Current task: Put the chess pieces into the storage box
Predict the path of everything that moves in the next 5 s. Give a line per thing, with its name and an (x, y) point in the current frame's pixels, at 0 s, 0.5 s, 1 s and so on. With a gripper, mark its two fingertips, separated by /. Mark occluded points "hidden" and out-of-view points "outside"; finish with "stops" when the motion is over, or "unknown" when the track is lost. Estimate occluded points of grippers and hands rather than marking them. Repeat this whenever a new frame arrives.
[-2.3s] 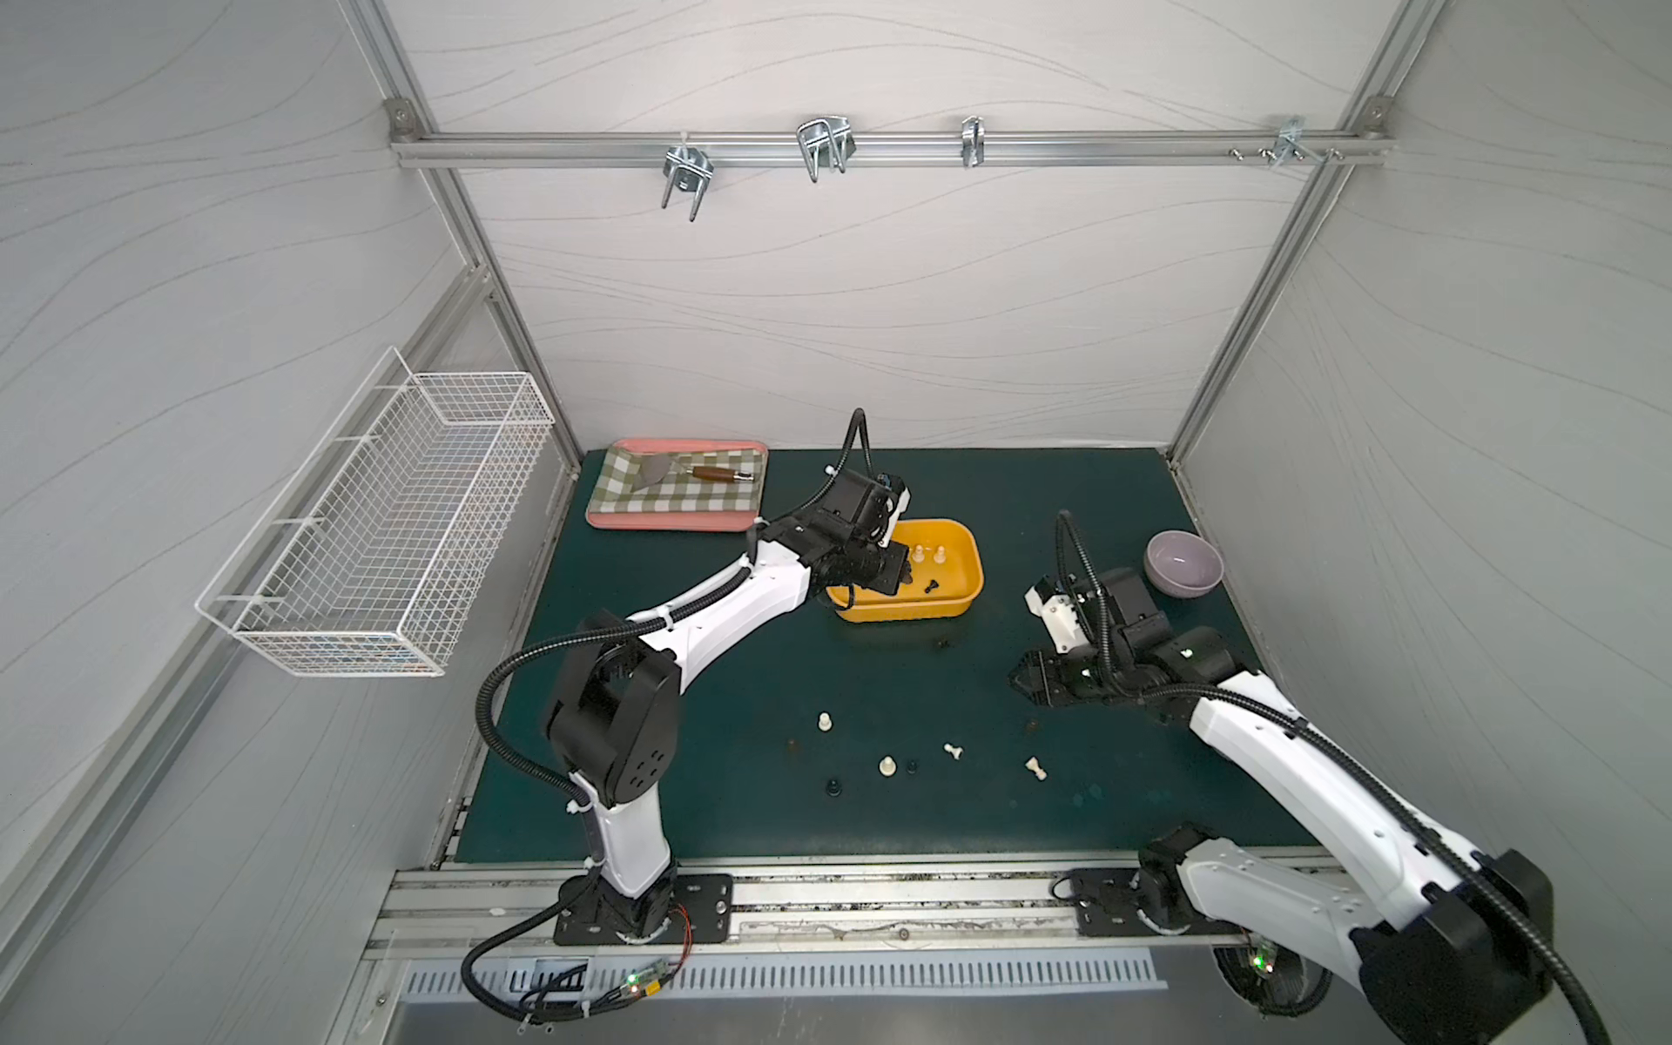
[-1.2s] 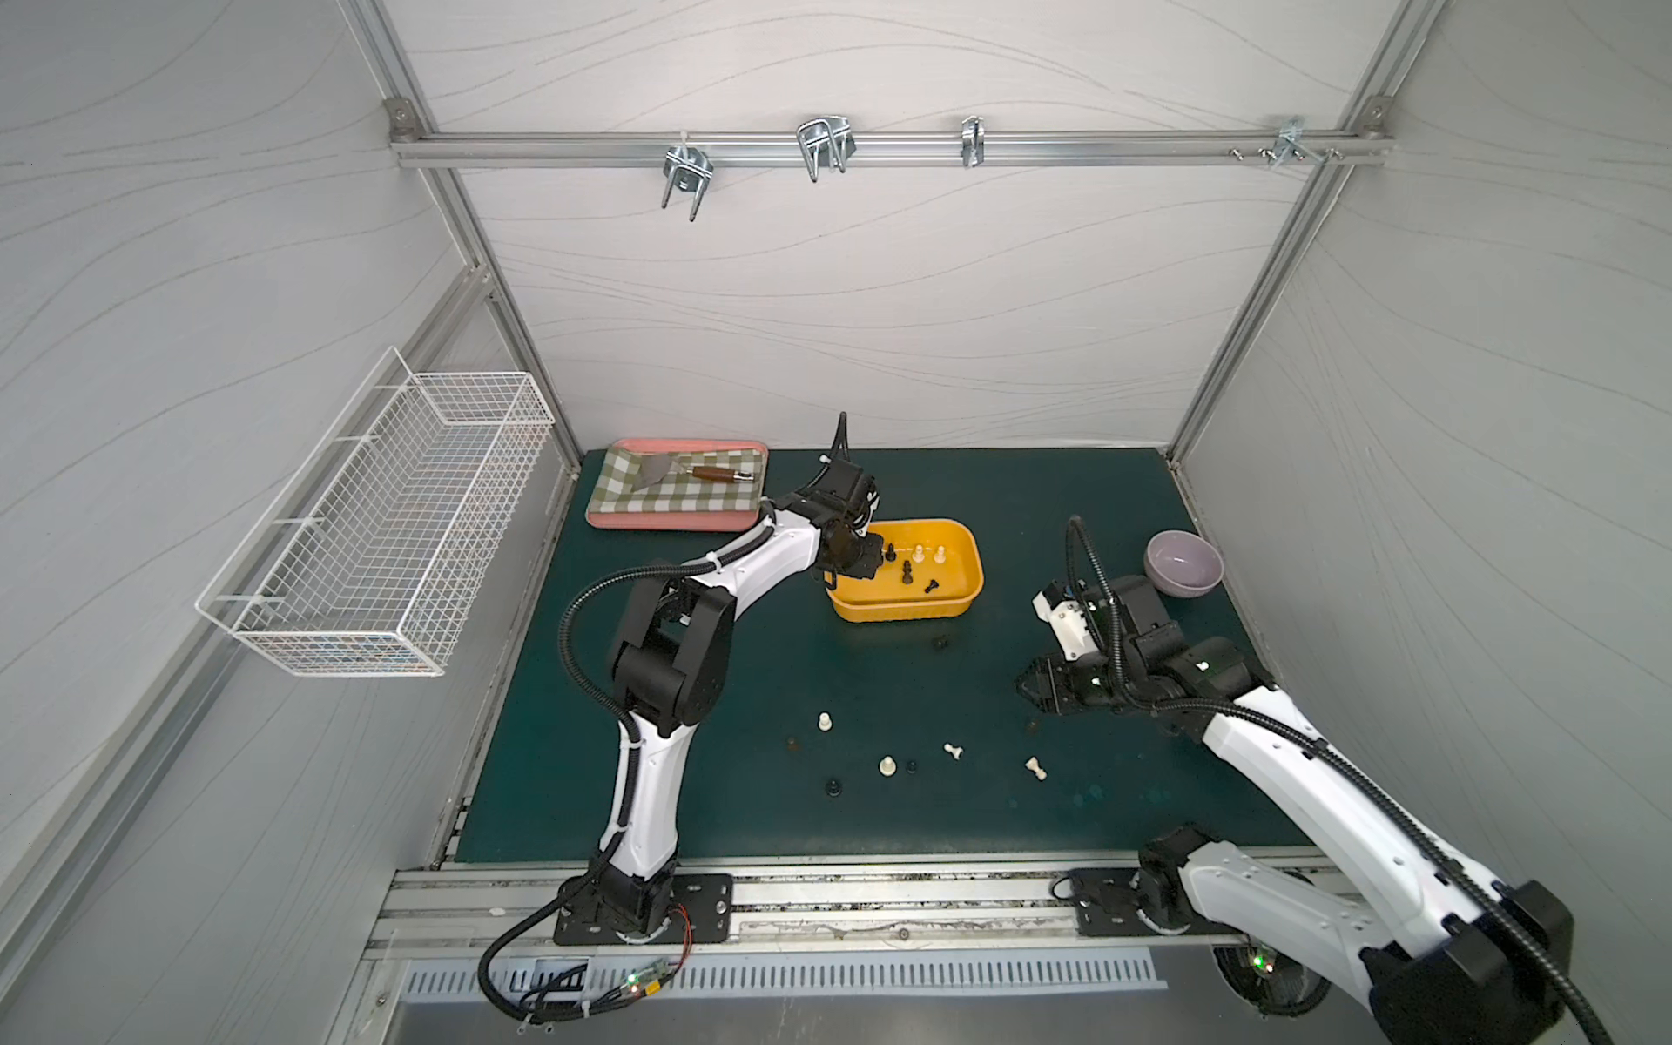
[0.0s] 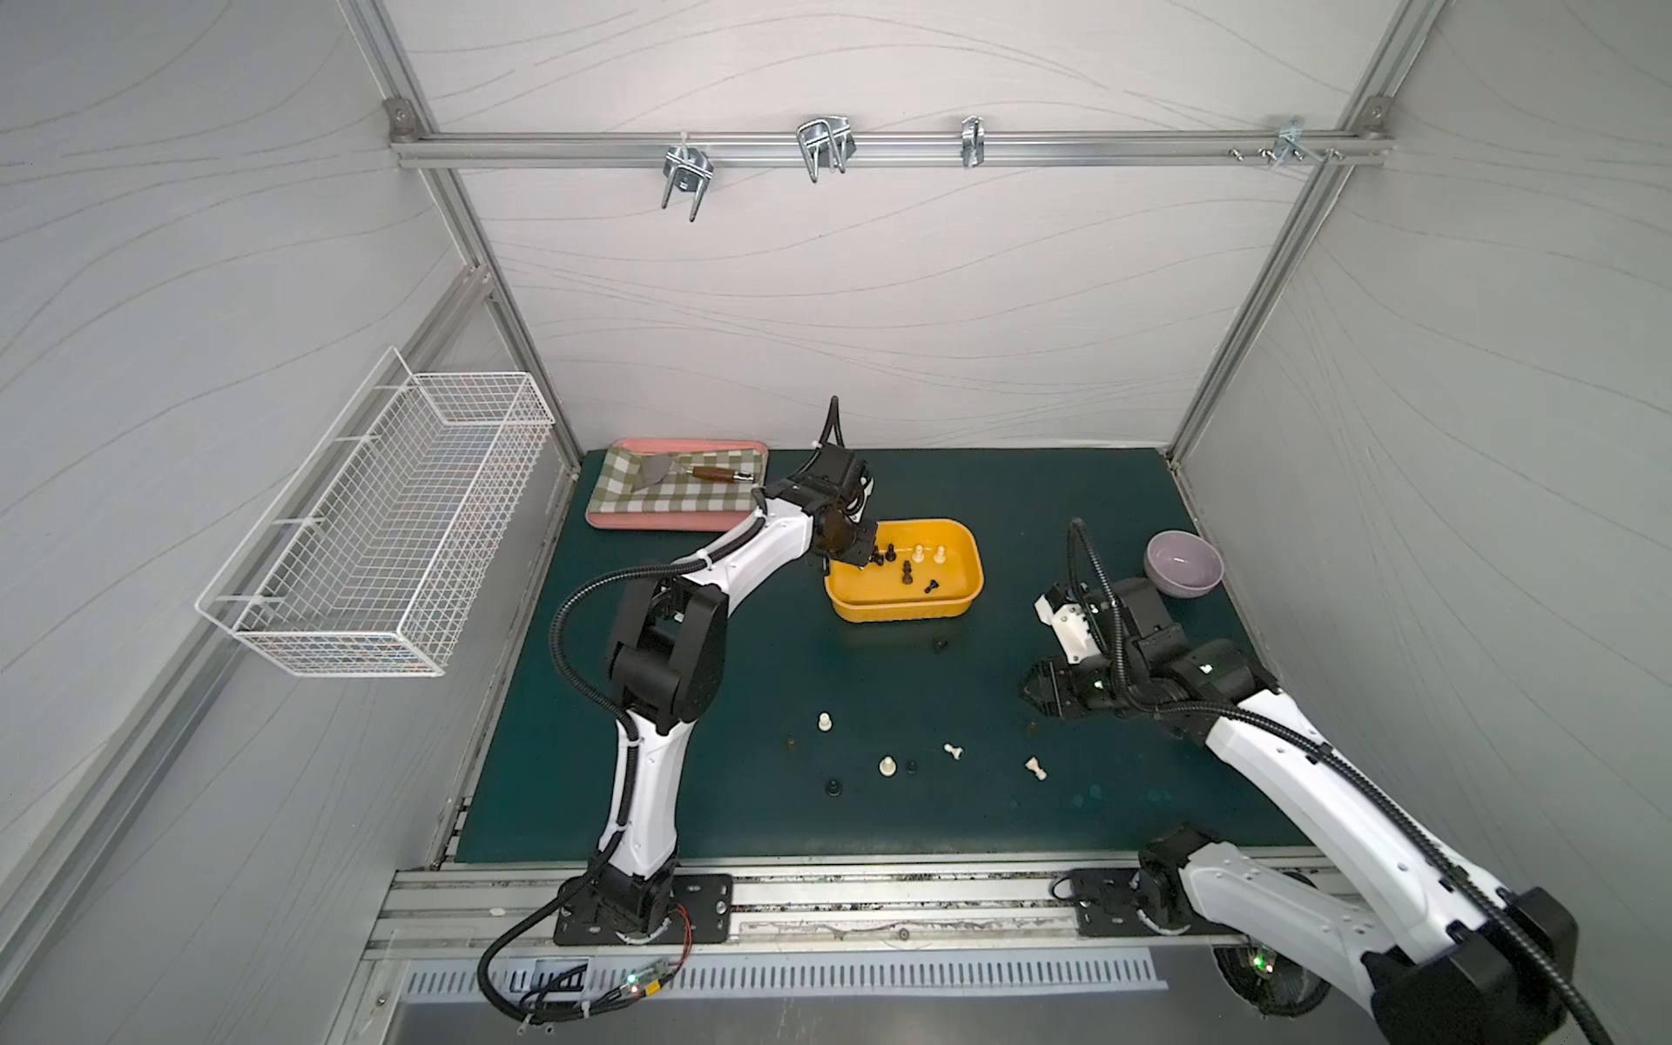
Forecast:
left gripper: (854, 564)/(875, 554) (844, 577)/(862, 564) (829, 619)/(847, 604) (821, 649)/(840, 633) (824, 661)/(842, 646) (826, 666)/(844, 651) (826, 666)/(844, 651) (819, 677)/(837, 661) (807, 694)/(825, 678) (802, 705)/(820, 690) (799, 708)/(818, 692)
right gripper: (1021, 690)/(1037, 711) (1019, 690)/(1035, 711) (1027, 703)/(1043, 722) (1030, 718)/(1046, 733) (1026, 717)/(1040, 729) (1025, 716)/(1036, 726) (1026, 716)/(1033, 724) (1002, 670)/(1008, 678) (962, 593)/(967, 601) (946, 564)/(951, 572) (943, 556)/(956, 570)

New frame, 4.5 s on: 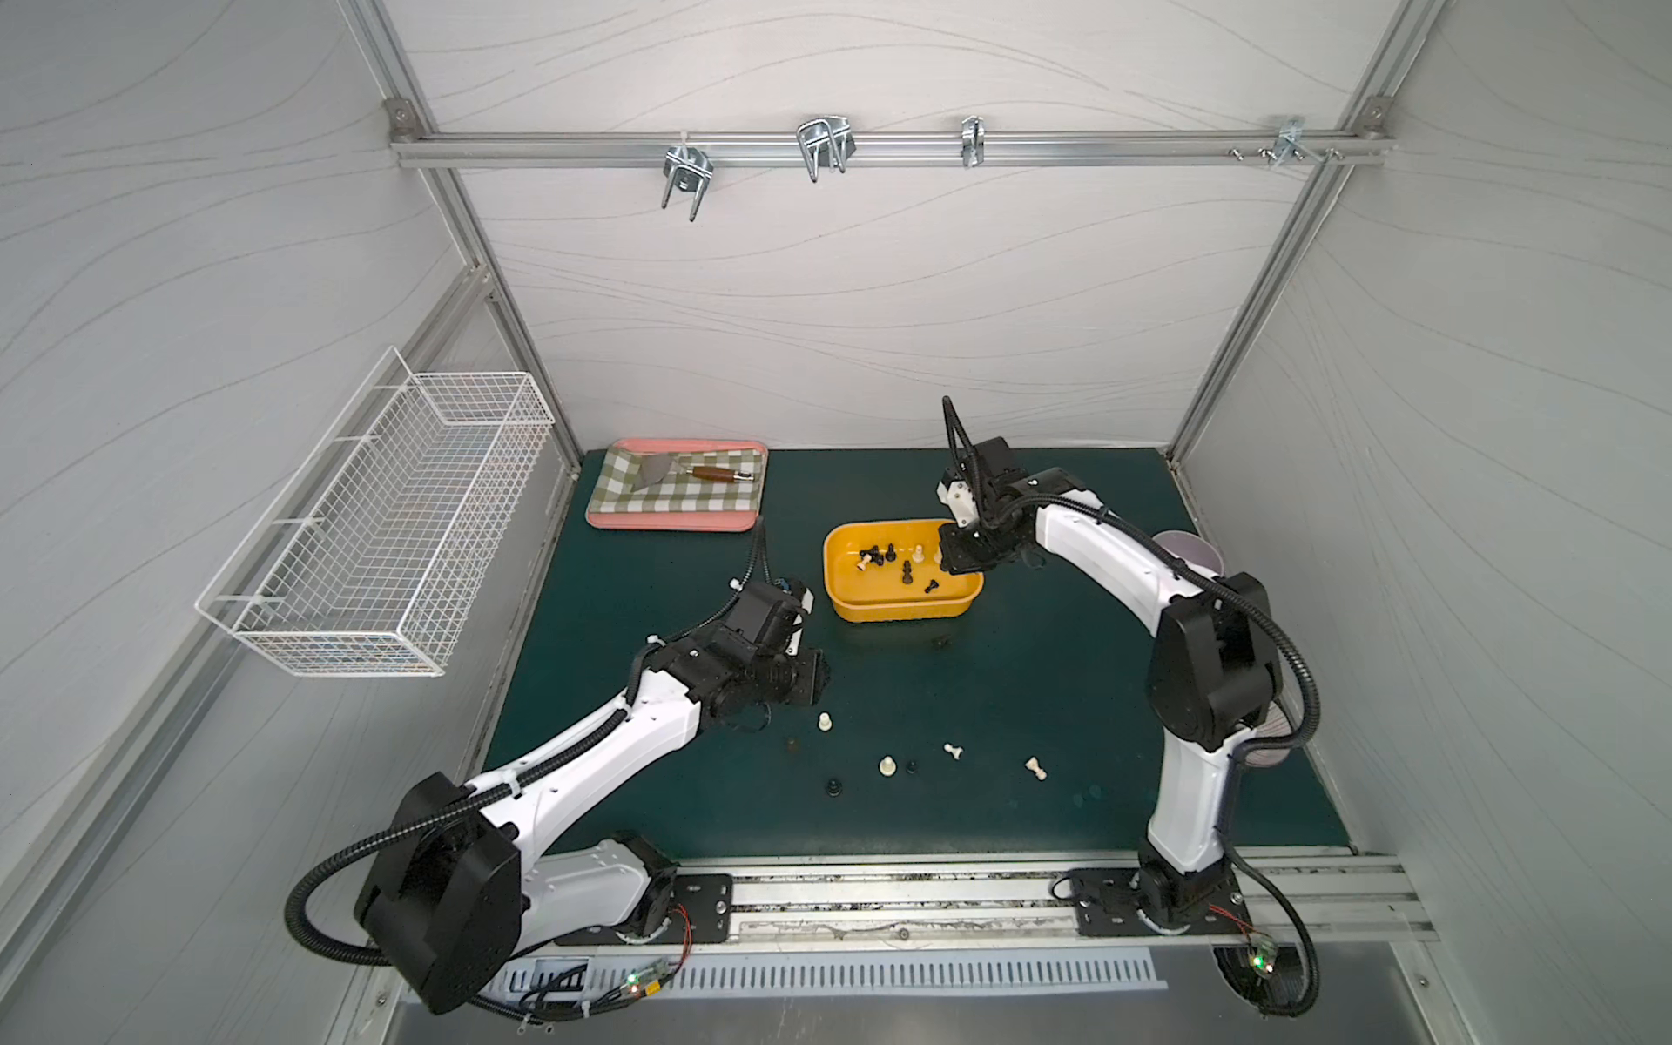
left gripper: (802, 705)/(820, 690) (799, 708)/(818, 692) (797, 711)/(815, 695) (788, 728)/(806, 712) (786, 748)/(805, 735) (789, 758)/(807, 746) (789, 758)/(807, 747) (791, 757)/(805, 748) (795, 755)/(802, 749) (802, 744)/(810, 739) (843, 666)/(851, 660)
right gripper: (946, 564)/(951, 572) (943, 556)/(956, 570) (943, 559)/(959, 575) (976, 607)/(991, 623) (1003, 665)/(1019, 682) (1016, 692)/(1031, 710) (1024, 705)/(1039, 723) stops

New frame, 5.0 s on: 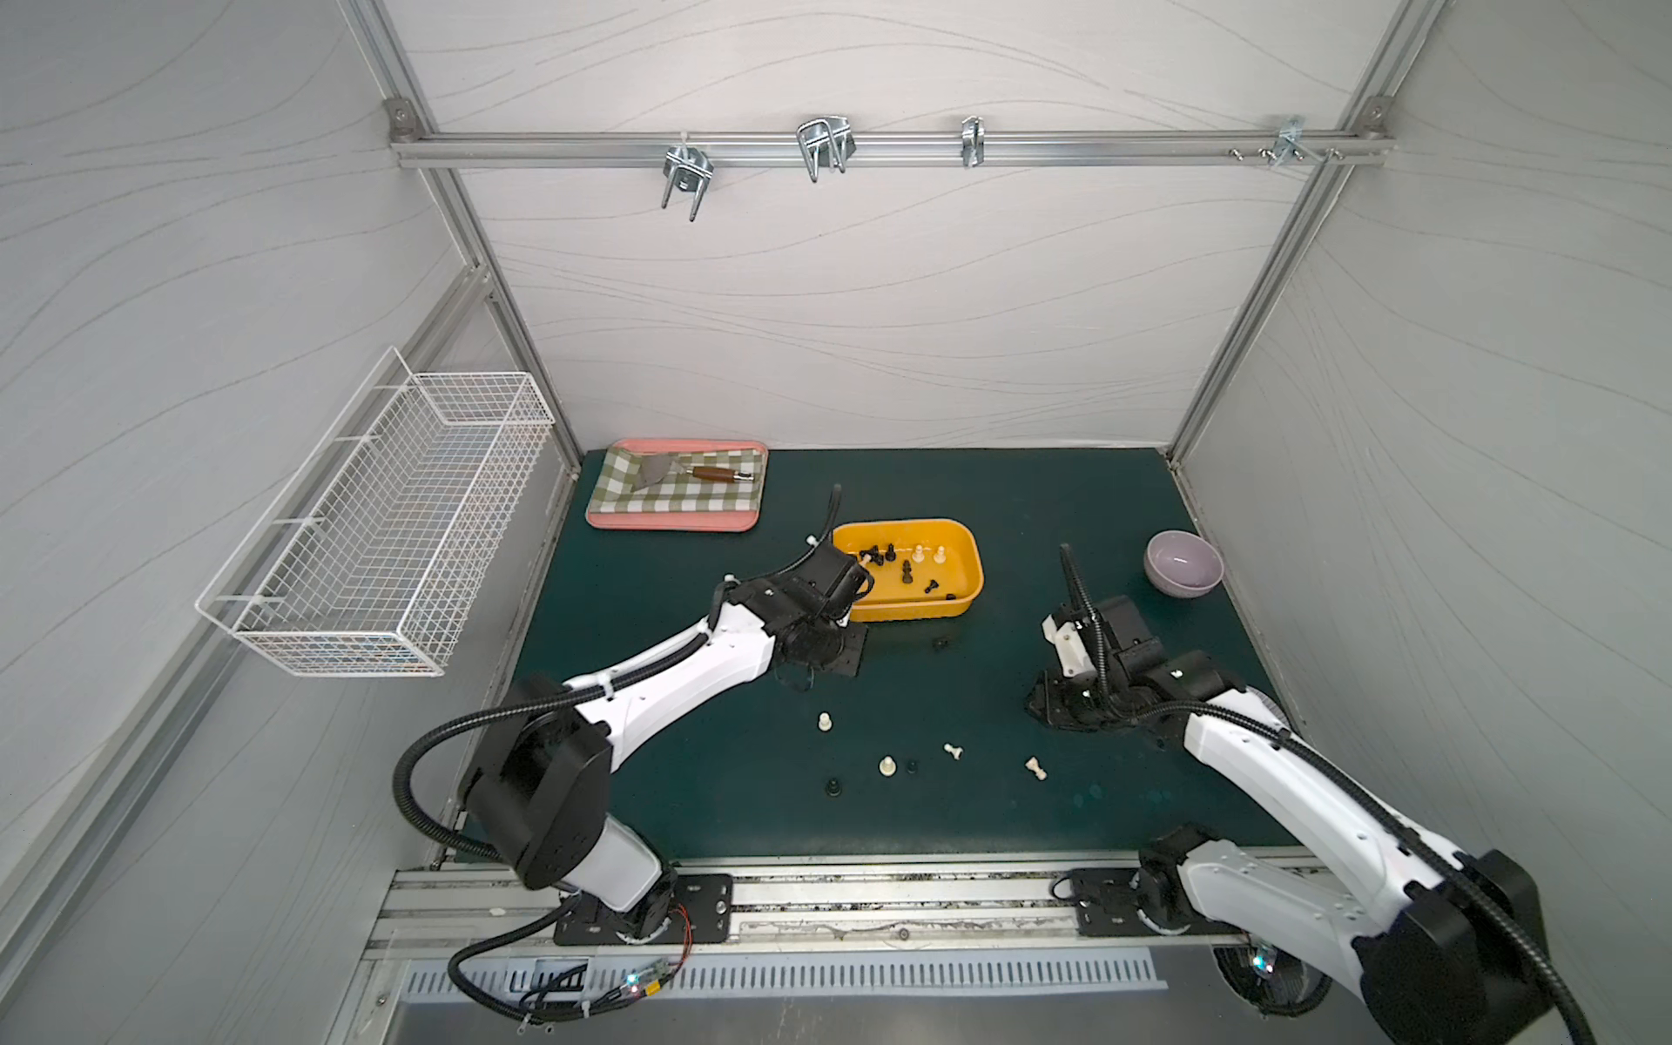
black chess pawn: hidden hidden (870, 590) (891, 596) stops
left gripper: (841, 671)/(849, 666) (870, 585)/(878, 580) (865, 585)/(883, 575) (867, 580)/(888, 567) (851, 602)/(871, 589) (832, 628)/(850, 615) (801, 673)/(819, 660) (791, 687)/(810, 674) stops
right gripper: (1024, 705)/(1040, 724) (1024, 708)/(1040, 726) (1021, 711)/(1037, 729) (1021, 711)/(1037, 729) (1012, 704)/(1028, 722) (1000, 702)/(1015, 720) (973, 734)/(989, 750) (946, 750)/(961, 765) stops

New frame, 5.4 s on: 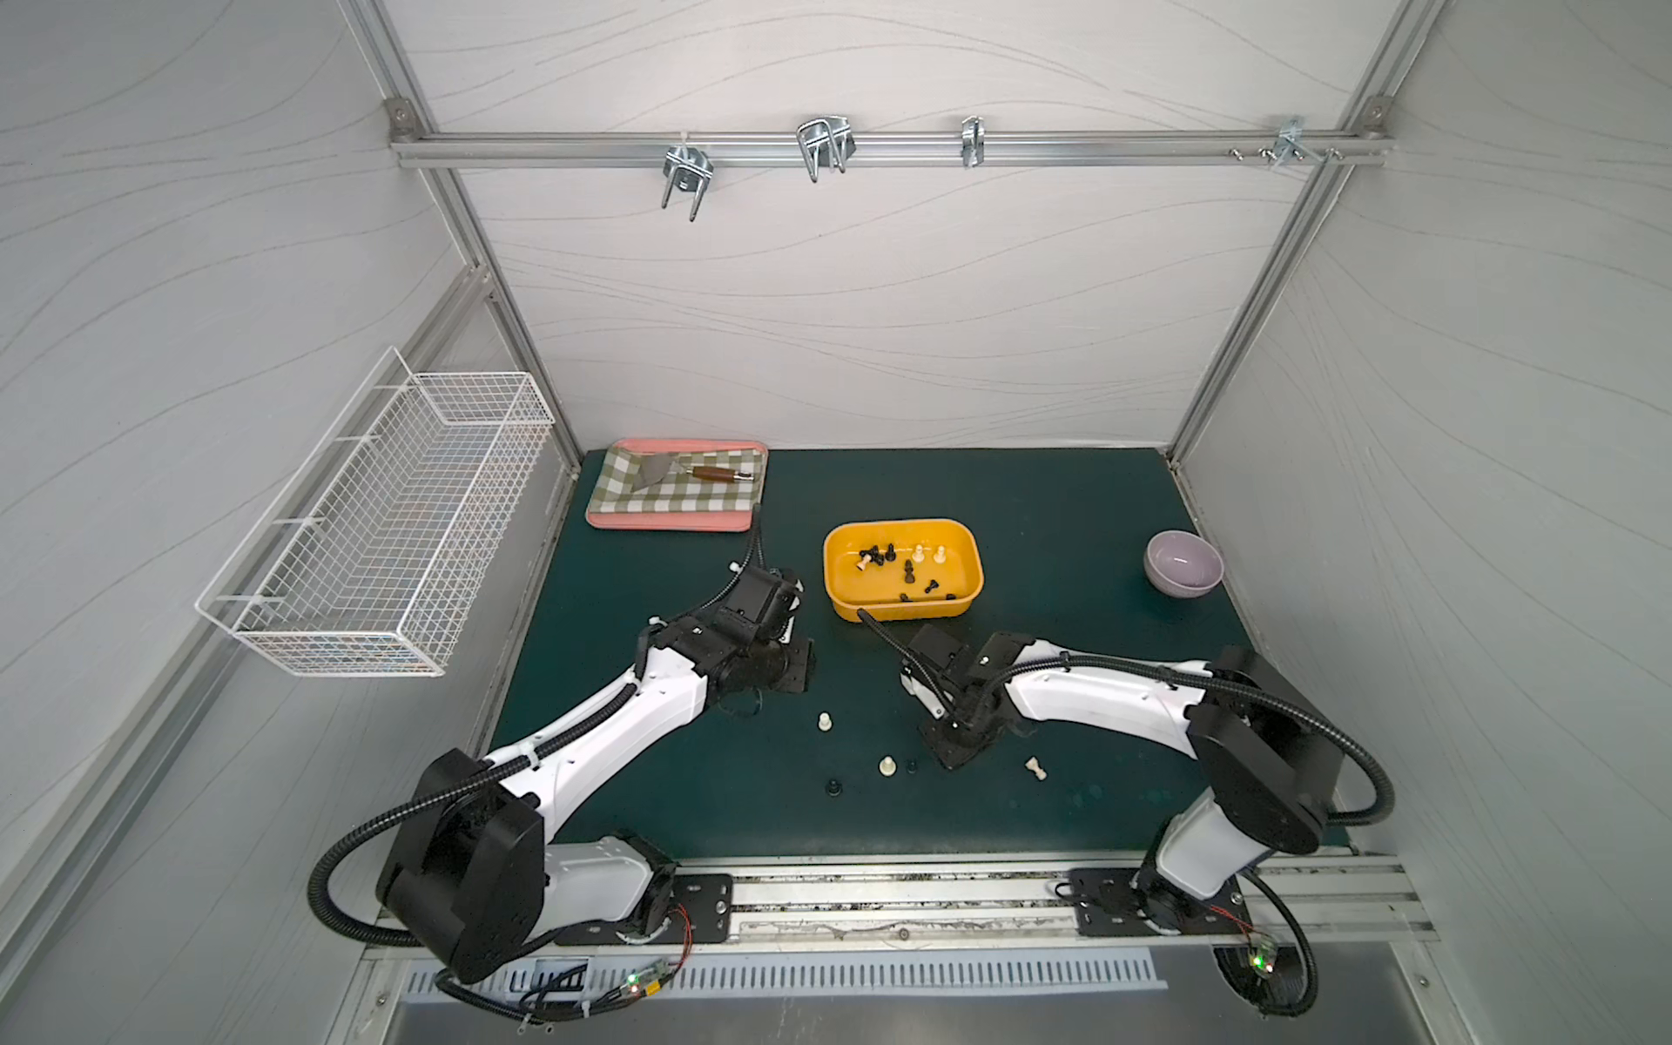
left gripper: (786, 692)/(805, 679) (786, 694)/(805, 681) (783, 700)/(801, 687) (781, 709)/(799, 696) (781, 713)/(799, 700) (781, 715)/(799, 702) (781, 718)/(799, 705) (779, 724)/(798, 711) (786, 726)/(804, 713) (798, 731)/(817, 718) (802, 731)/(823, 718)
right gripper: (946, 758)/(954, 765) (933, 663)/(941, 671) (926, 588)/(934, 596) (931, 568)/(939, 576) (931, 558)/(943, 573) (936, 554)/(951, 570) (957, 596)/(972, 611) (983, 661)/(998, 677) (985, 700)/(1000, 716) (975, 717)/(991, 733) (970, 723)/(985, 739)

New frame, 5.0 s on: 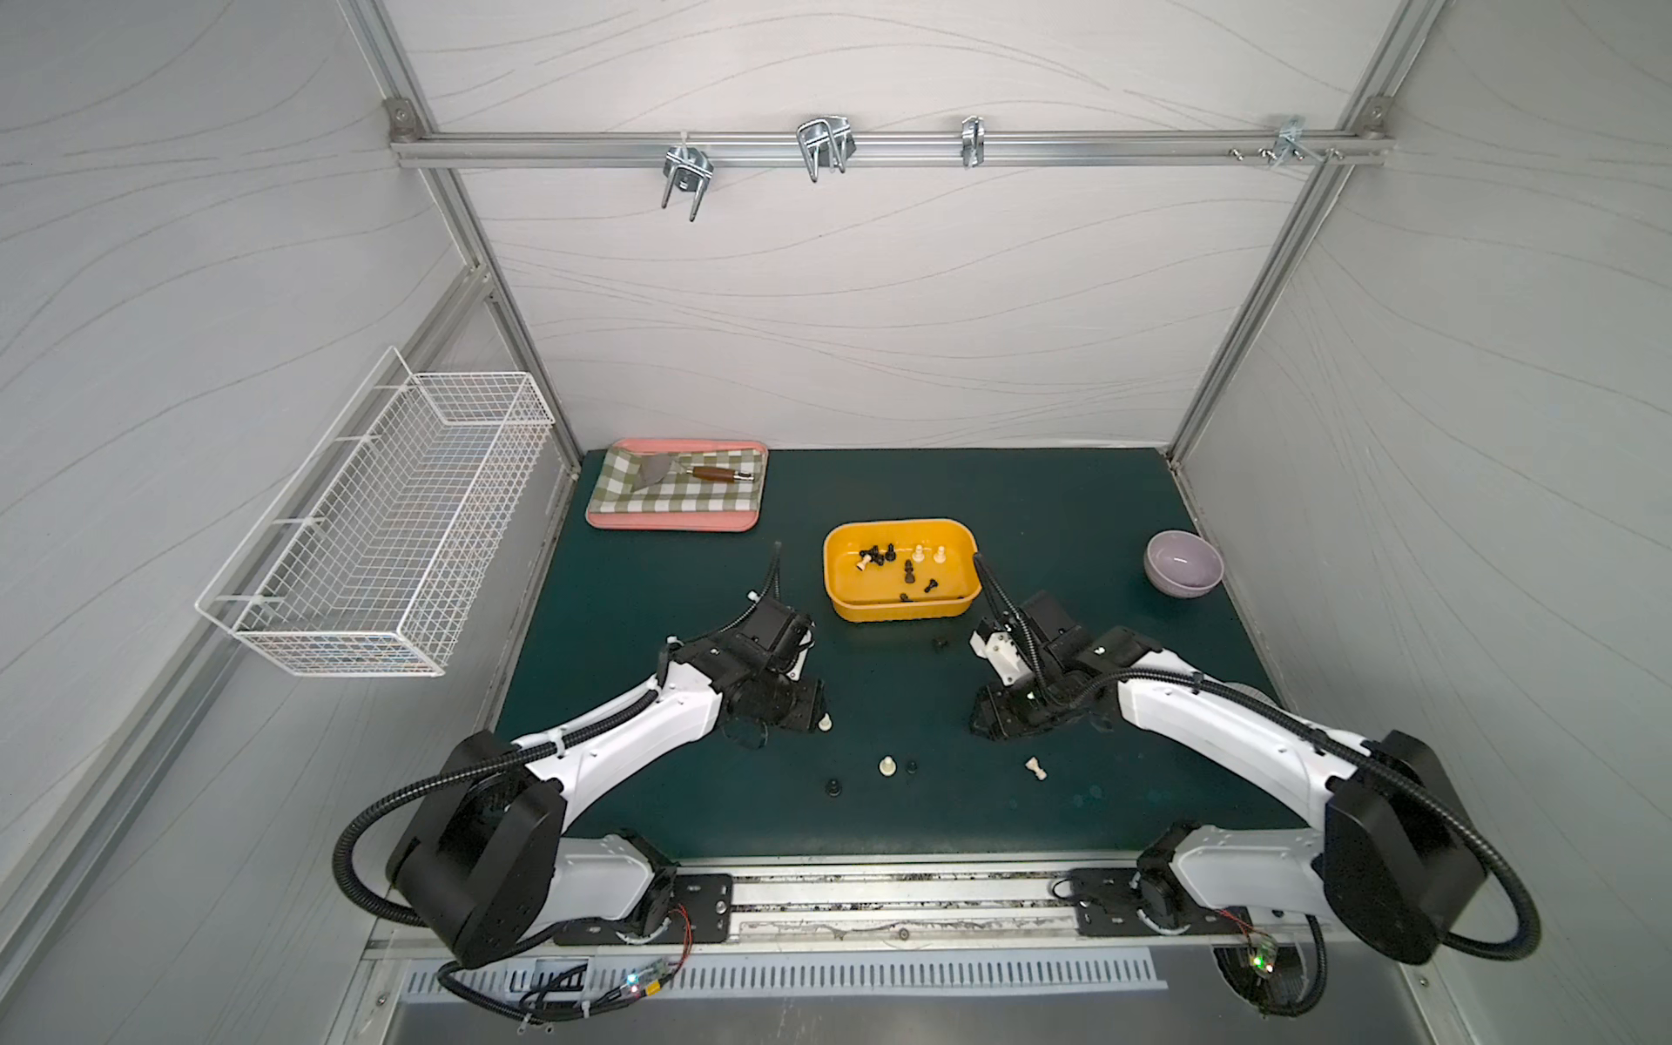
left gripper: (802, 731)/(823, 718) (810, 734)/(831, 721) (812, 737)/(833, 724) (818, 731)/(831, 724) (820, 729)/(831, 724) (822, 725)/(833, 720) (832, 708)/(843, 702) (854, 651)/(865, 646) (853, 596)/(864, 591) (848, 577)/(860, 571) (844, 573)/(860, 566)

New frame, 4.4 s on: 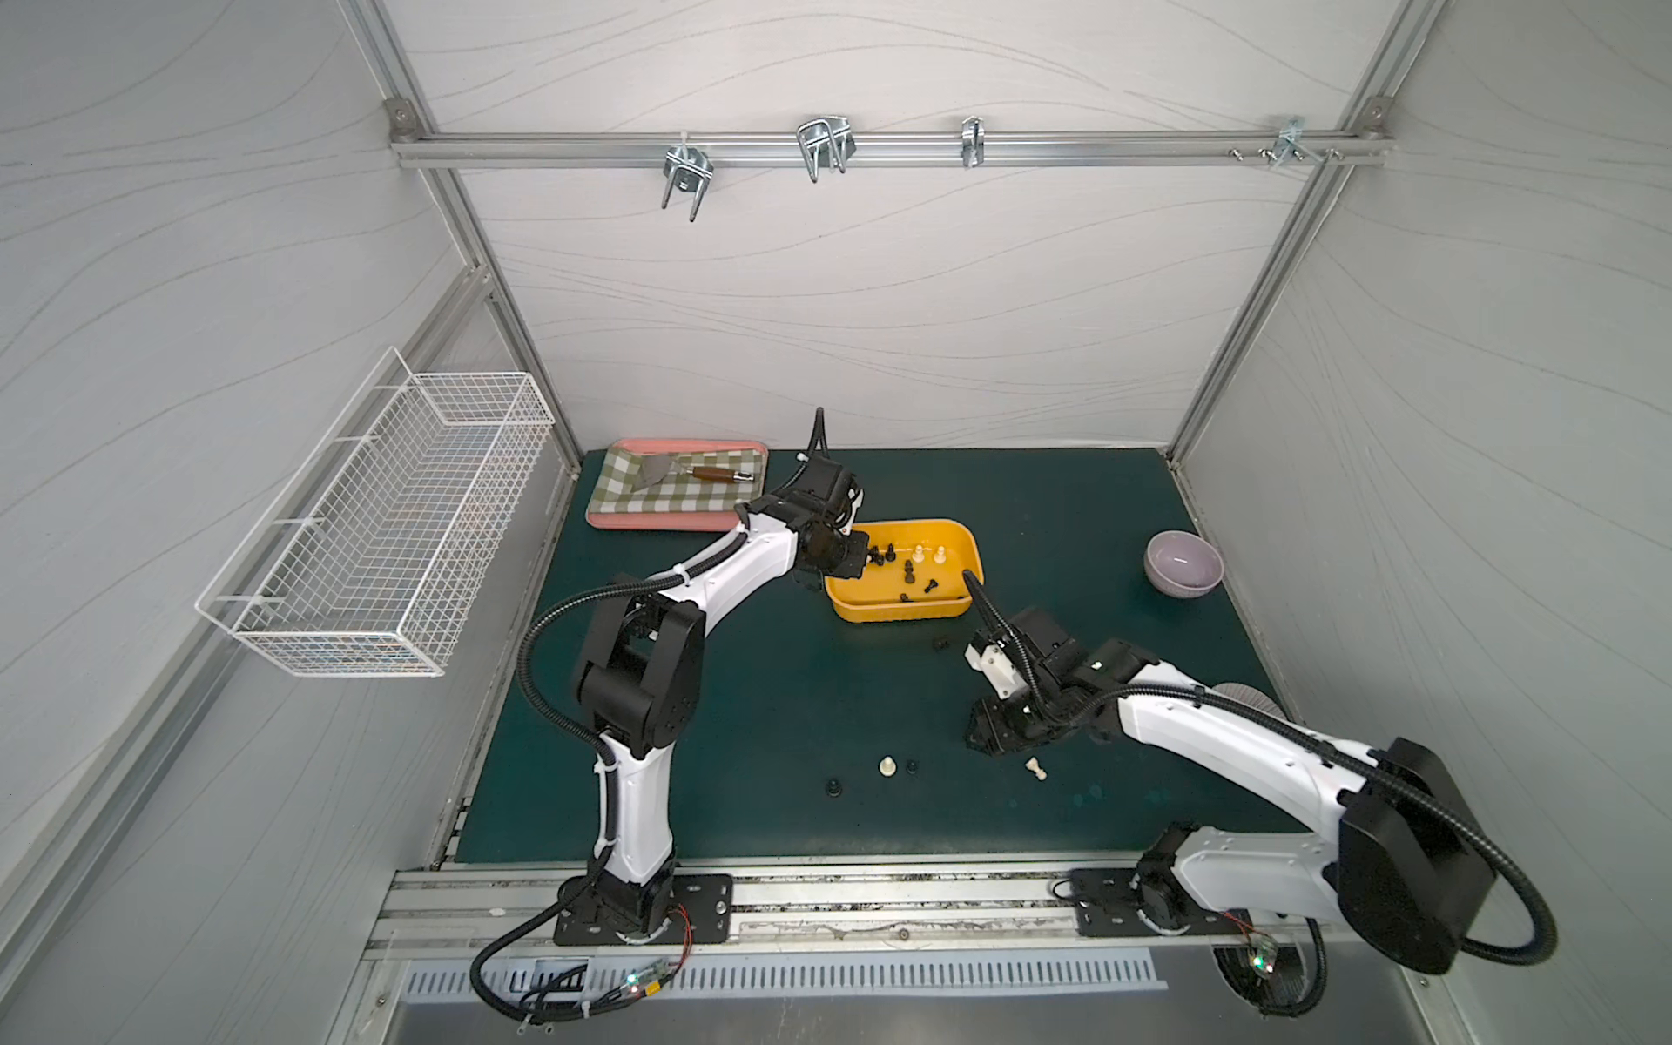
left gripper: (849, 577)/(860, 572) (845, 573)/(860, 567) (841, 570)/(860, 562) (839, 570)/(857, 560) (818, 597)/(836, 586) (794, 641)/(812, 629) (783, 662)/(802, 649) stops
right gripper: (967, 737)/(982, 752) (969, 741)/(985, 756) (972, 745)/(987, 760) (970, 747)/(985, 762) (948, 749)/(964, 765) (922, 756)/(938, 772) (901, 763)/(917, 779) stops

